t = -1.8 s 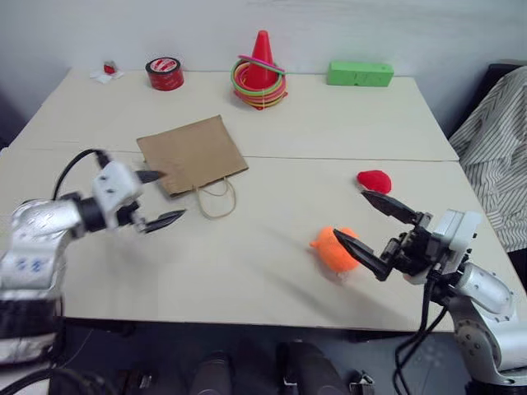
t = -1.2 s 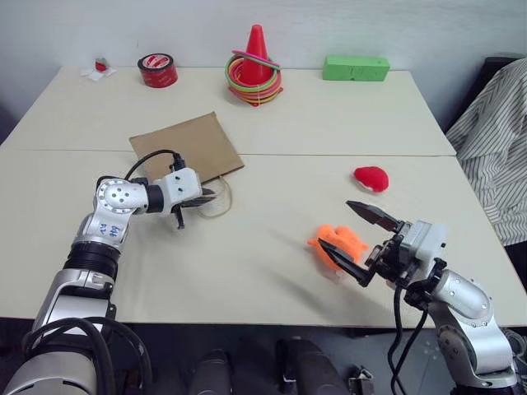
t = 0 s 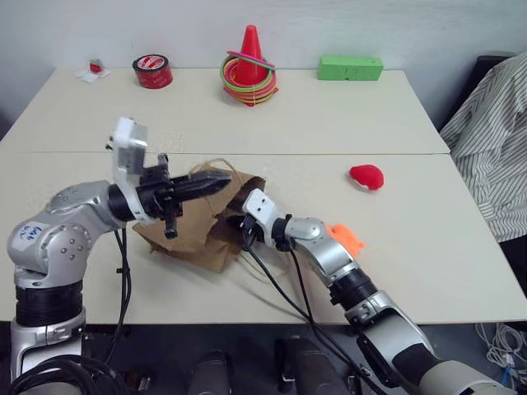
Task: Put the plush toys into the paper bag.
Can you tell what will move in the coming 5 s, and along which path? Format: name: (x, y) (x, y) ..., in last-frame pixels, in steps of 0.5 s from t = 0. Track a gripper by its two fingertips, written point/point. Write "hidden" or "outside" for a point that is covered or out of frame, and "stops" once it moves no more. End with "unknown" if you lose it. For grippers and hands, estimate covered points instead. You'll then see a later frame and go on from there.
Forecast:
brown paper bag: (203, 218) (203, 213) (206, 213) (213, 214) (210, 217) (206, 216) (203, 215) (204, 221) (205, 228) (211, 224) (204, 226)
orange plush fish: (334, 245) (335, 245) (336, 244) (340, 247) (338, 246) (306, 227) (268, 205) (240, 222) (228, 235) (230, 232) (225, 233)
red plush toy: (366, 177) (366, 177) (367, 176) (375, 179) (371, 177) (367, 175) (363, 172) (361, 171) (358, 170) (367, 174) (355, 171)
left gripper: (231, 176)/(231, 179) (204, 138)/(204, 140) (217, 148)/(218, 151) (222, 159)/(222, 162) (212, 164)/(212, 167) (213, 166)/(213, 169) (217, 167)/(217, 170) (228, 175)/(228, 178) (233, 184)/(233, 187) (223, 172)/(223, 175) (222, 167)/(222, 170)
right gripper: (229, 216)/(226, 221) (235, 225)/(232, 229) (262, 223)/(253, 242) (365, 223)/(345, 258) (350, 230)/(331, 262) (314, 218)/(299, 243) (273, 202)/(263, 218) (238, 214)/(228, 232) (231, 211)/(216, 244) (376, 223)/(353, 252) (378, 160)/(348, 182)

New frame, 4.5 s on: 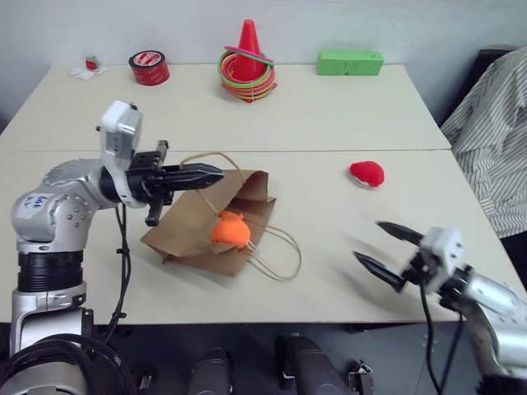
brown paper bag: (211, 224) (204, 226) (203, 226) (204, 225) (203, 225) (198, 229) (198, 226) (208, 227) (255, 211) (283, 202) (285, 202)
orange plush fish: (230, 232) (225, 233) (223, 233) (224, 233) (222, 234) (218, 237) (219, 235) (219, 236) (258, 222) (282, 214) (284, 213)
red plush toy: (367, 174) (355, 171) (353, 166) (273, 196) (232, 209) (228, 213) (226, 211) (236, 213) (277, 201) (303, 194) (305, 195)
left gripper: (223, 172)/(223, 175) (222, 167)/(222, 170) (217, 170)/(217, 173) (220, 171)/(220, 175) (224, 171)/(224, 174) (224, 173)/(224, 176) (226, 170)/(226, 174) (226, 167)/(226, 170) (223, 144)/(227, 152) (213, 141)/(222, 161) (195, 198)/(207, 233)
right gripper: (376, 223)/(353, 252) (378, 160)/(348, 182) (361, 164)/(349, 175) (285, 195)/(276, 206) (251, 206)/(242, 220) (269, 206)/(258, 225) (266, 218)/(255, 239) (271, 244)/(270, 247) (311, 197)/(310, 200) (349, 175)/(349, 179) (375, 213)/(372, 223)

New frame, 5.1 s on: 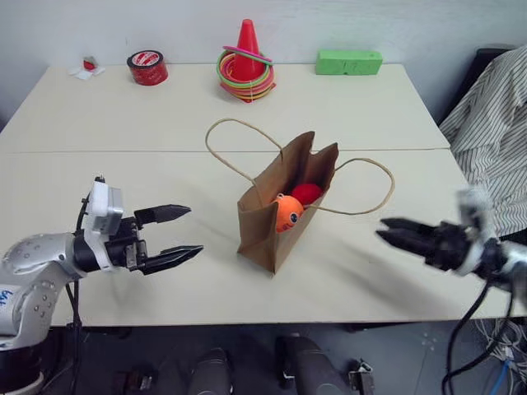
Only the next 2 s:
brown paper bag: (286, 202) (281, 199) (276, 197) (271, 217) (267, 235)
left gripper: (191, 209)/(203, 247) (232, 199)/(253, 235) (245, 193)/(269, 220) (236, 203)/(249, 219) (221, 210)/(228, 228)
right gripper: (380, 221)/(376, 232) (282, 238)/(282, 241) (264, 231)/(263, 234) (329, 244)/(327, 249) (382, 249)/(376, 263)

